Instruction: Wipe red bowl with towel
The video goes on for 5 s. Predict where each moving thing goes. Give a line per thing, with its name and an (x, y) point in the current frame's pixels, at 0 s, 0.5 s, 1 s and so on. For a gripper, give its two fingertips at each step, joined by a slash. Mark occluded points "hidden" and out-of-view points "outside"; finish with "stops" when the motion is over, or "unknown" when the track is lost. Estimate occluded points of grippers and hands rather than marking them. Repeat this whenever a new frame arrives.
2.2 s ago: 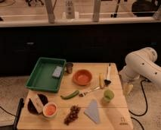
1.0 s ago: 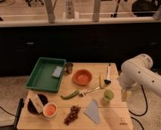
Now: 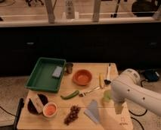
robot's right gripper: (118, 114)/(111, 93) (113, 119)/(105, 98) (110, 122)/(102, 102) (107, 123)/(99, 103) (104, 123)/(96, 103) (103, 123)/(95, 104) (102, 123)/(94, 104) (101, 124)/(93, 105) (100, 121)/(95, 108) (99, 116)/(98, 113) (100, 112)/(100, 110)

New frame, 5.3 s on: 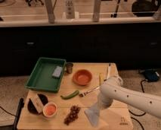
gray-blue towel: (94, 114) (94, 114) (94, 114) (94, 114) (94, 114) (94, 114) (94, 114) (95, 114) (95, 112) (94, 109) (93, 105)
robot's right gripper: (100, 110)/(99, 109) (100, 110)/(98, 106) (103, 117)/(95, 101) (103, 121)/(94, 102) (102, 122)/(93, 104) (101, 124)/(91, 106) (101, 123)/(92, 107) (98, 117)/(94, 111) (97, 113)/(97, 112) (97, 112)/(97, 111) (99, 106)/(98, 105)

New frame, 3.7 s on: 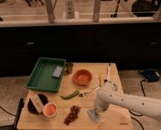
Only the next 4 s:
gray-blue towel: (95, 114) (94, 111) (93, 107) (93, 104) (92, 100) (91, 97) (90, 93) (90, 89) (89, 87)
robot's right gripper: (97, 115)/(96, 112) (97, 112)/(97, 111) (98, 109)/(97, 108) (98, 105)/(98, 104) (97, 100)/(96, 99) (96, 96)/(95, 95) (94, 92)/(93, 91) (92, 88)/(91, 87) (90, 85)/(89, 84)

